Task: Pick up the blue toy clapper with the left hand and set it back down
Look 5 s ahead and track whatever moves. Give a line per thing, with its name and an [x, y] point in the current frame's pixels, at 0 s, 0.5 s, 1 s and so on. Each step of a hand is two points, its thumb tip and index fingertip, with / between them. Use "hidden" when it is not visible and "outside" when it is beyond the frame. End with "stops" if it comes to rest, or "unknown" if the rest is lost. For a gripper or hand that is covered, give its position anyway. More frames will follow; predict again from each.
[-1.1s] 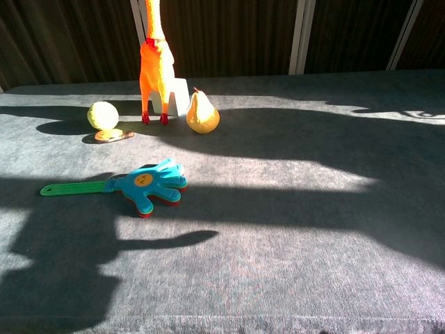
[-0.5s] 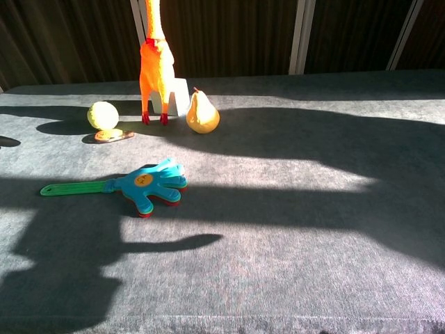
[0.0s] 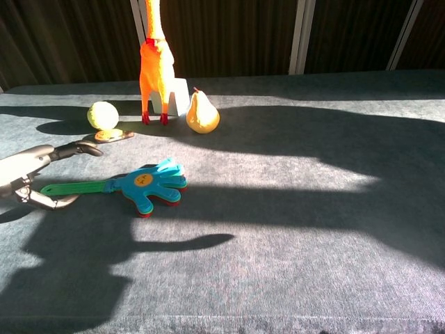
blue hand-shaped toy clapper: [131, 186] [131, 186] [130, 183] [126, 166] [93, 120] [8, 53] [50, 76] [85, 141] hidden hidden [100, 160]
five-fingered robot hand: [79, 196]/[103, 154] [101, 198]/[120, 172] [109, 193]/[123, 175] [107, 176]/[116, 160] [77, 135]/[86, 117] [6, 71]/[24, 55] [36, 95]/[58, 96] [60, 148]/[76, 134] outside outside [77, 169]/[92, 155]

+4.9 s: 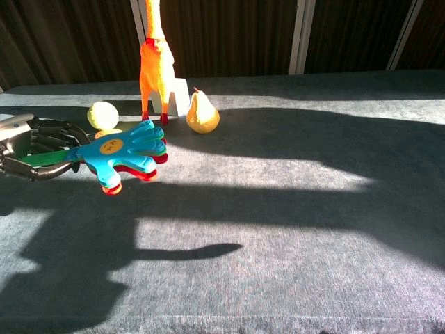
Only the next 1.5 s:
blue hand-shaped toy clapper: [97, 154] [108, 187] [115, 190] [115, 190]
five-fingered robot hand: [73, 164]/[90, 149] [92, 191]/[104, 182] [78, 189]/[107, 138] outside

